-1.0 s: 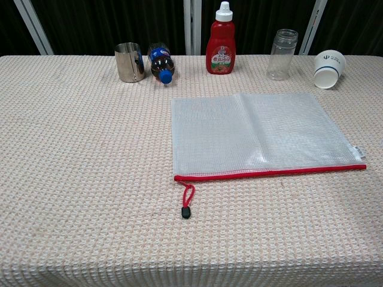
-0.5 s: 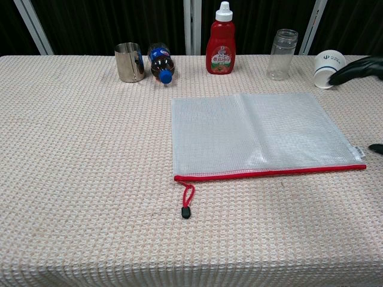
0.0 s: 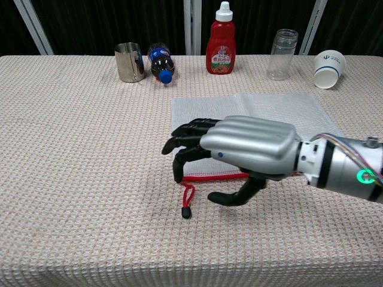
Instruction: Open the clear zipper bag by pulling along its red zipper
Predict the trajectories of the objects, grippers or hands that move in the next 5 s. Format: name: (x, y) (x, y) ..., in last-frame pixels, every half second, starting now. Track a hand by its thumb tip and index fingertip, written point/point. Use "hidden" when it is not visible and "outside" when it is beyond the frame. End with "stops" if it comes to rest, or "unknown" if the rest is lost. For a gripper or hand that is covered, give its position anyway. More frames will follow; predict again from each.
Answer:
clear mesh bag with red zipper: (257, 135) (257, 135) (257, 135) (257, 135) (254, 133) (248, 129) (245, 128) (243, 129) (241, 130) (238, 132) (234, 130)
left robot hand: outside outside outside outside outside (74, 138)/(91, 111) (122, 141)/(135, 111) (153, 147)/(163, 126) (163, 147)/(171, 130) (167, 143)/(169, 136) (163, 133)/(160, 125)
right robot hand: (209, 197)/(178, 181) (188, 203)/(173, 197) (184, 204)/(175, 201) (178, 195)/(173, 195) (165, 163)/(160, 163) (148, 127)/(143, 127) (144, 114)/(138, 113) (142, 104)/(135, 103) (141, 102)/(134, 100) (142, 101)/(135, 100) (160, 111)/(154, 110)

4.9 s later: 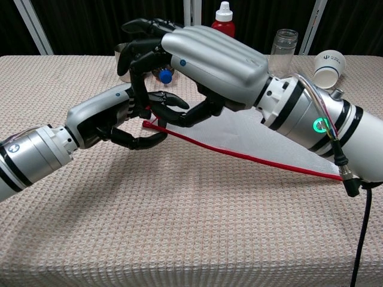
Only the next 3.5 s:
clear mesh bag with red zipper: (235, 130) (231, 130) (235, 139) (225, 136) (204, 120) (185, 107) (191, 120) (193, 124)
left robot hand: (166, 135)/(162, 128) (154, 125)/(151, 114) (146, 109)/(144, 97) (134, 90)/(132, 83) (112, 81)/(111, 75) (90, 89)/(88, 80) (84, 120)/(95, 97) outside
right robot hand: (153, 108)/(146, 106) (191, 124)/(184, 124) (200, 127)/(193, 127) (204, 136)/(197, 135) (258, 148)/(252, 147) (325, 142)/(318, 141) (328, 162)/(300, 109) outside

